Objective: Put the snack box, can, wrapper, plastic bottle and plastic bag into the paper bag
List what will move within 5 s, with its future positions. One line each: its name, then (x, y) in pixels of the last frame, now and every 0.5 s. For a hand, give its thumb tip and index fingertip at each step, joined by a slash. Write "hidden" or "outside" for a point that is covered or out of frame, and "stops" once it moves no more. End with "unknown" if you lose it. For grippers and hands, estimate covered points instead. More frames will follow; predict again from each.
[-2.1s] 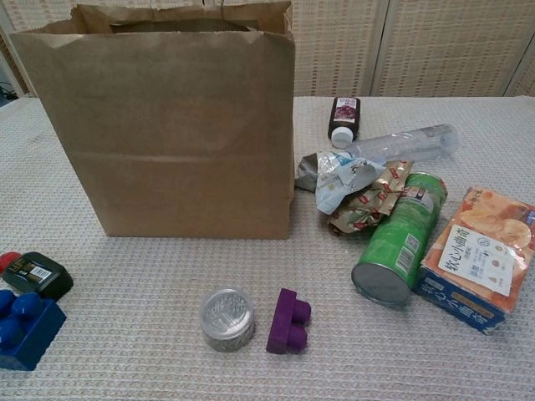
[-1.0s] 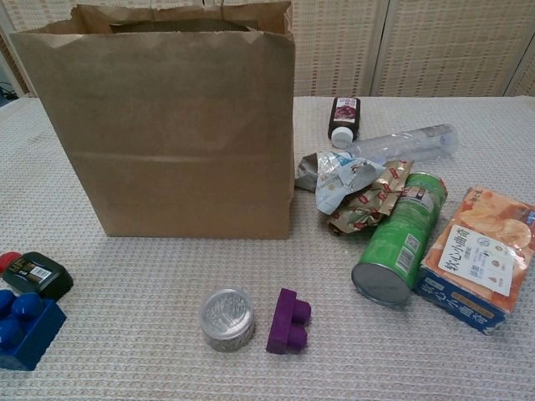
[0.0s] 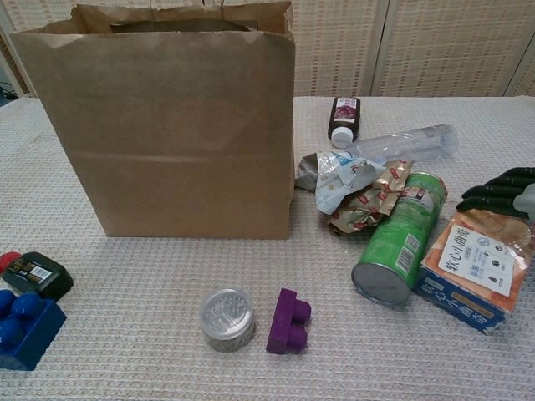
orange and blue snack box: (478, 259) (478, 259) (491, 255) (533, 99) hidden hidden hidden (236, 5) (224, 17) (233, 17) hidden
grey and black robot hand: (533, 286)/(456, 207) (521, 286)/(434, 220) (533, 280)/(458, 229) outside outside outside outside outside outside outside outside

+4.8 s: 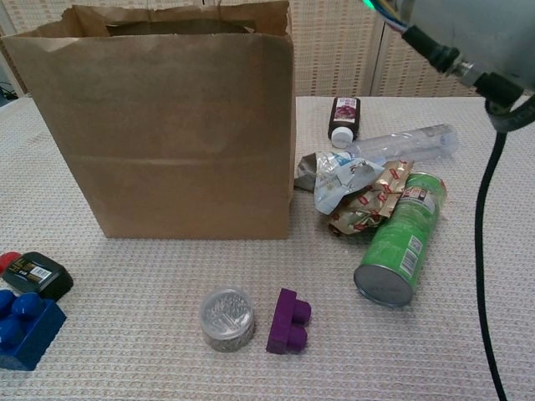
green chip can: (400, 240) (400, 240) (400, 240) (400, 240) (400, 240) (412, 243) (445, 216) (459, 131) (435, 8) hidden hidden
gold and red wrapper: (369, 198) (369, 198) (369, 198) (369, 198) (368, 199) (372, 210) (391, 205) (377, 217) (396, 227) stops
grey and black robot hand: outside outside (532, 148)/(437, 71) (514, 261)/(406, 183) (455, 295)/(352, 225) (435, 291)/(368, 246) (476, 248)/(415, 209) (502, 182)/(451, 131) outside outside outside

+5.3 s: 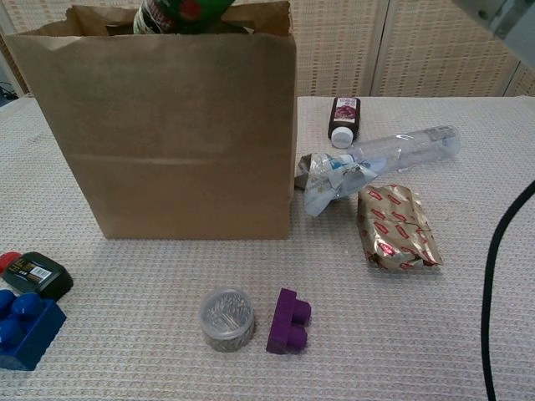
green chip can: (184, 8) (236, 20) hidden hidden hidden hidden hidden hidden hidden hidden hidden
gold and red wrapper: (397, 228) (397, 228) (397, 228) (397, 228) (397, 228) (397, 228) (395, 227) (413, 220) (474, 155) (517, 68) hidden
grey and black robot hand: outside (261, 30)/(222, 8) outside (469, 93)/(436, 6) (490, 253)/(417, 157) (447, 294)/(384, 203) (417, 279)/(374, 217) (414, 242)/(387, 209) (443, 216)/(415, 184) outside outside

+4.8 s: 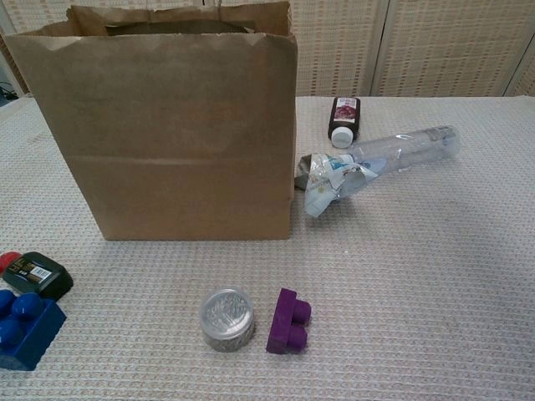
gold and red wrapper: hidden hidden (234, 3) (196, 16) (213, 18) hidden hidden hidden hidden hidden hidden
clear plastic bottle: (402, 151) (402, 151) hidden hidden (402, 151) (402, 151) (402, 151) (402, 151) (402, 151) (400, 153) (421, 111)
grey and black robot hand: outside outside outside (202, 15)/(187, 3) (234, 17)/(213, 0) outside (466, 131)/(423, 54) (435, 172)/(403, 104) (411, 177)/(381, 120) (386, 178)/(368, 141) (398, 130)/(393, 104)

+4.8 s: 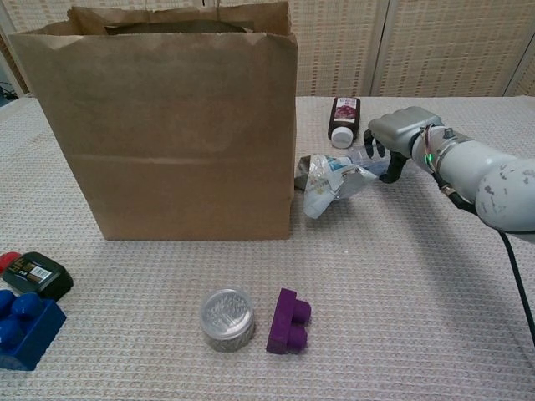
clear plastic bottle: (399, 155) (446, 60) hidden hidden hidden (227, 12) (221, 18) (239, 18) (249, 20) hidden hidden
grey and black robot hand: (380, 178)/(370, 156) (418, 75)/(419, 43) outside outside outside outside outside outside outside outside outside

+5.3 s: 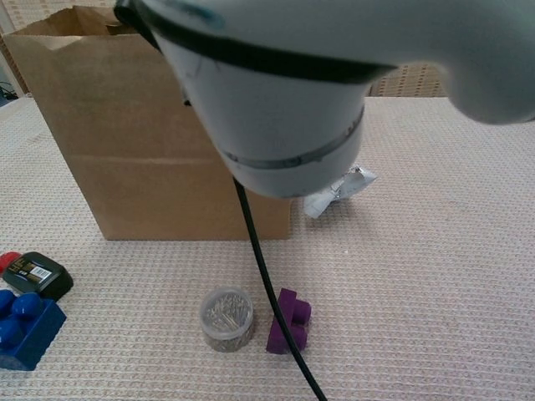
crumpled white and blue plastic bag: (331, 181) (331, 181) (331, 181) (331, 181) (331, 183) (340, 169) (360, 133) hidden hidden (244, 0) (243, 13)
grey and black robot hand: outside outside (432, 134)/(419, 41) (392, 180)/(371, 95) (347, 207)/(327, 140) (340, 189)/(332, 144) (358, 147)/(351, 104) outside outside outside (244, 13)/(224, 3)

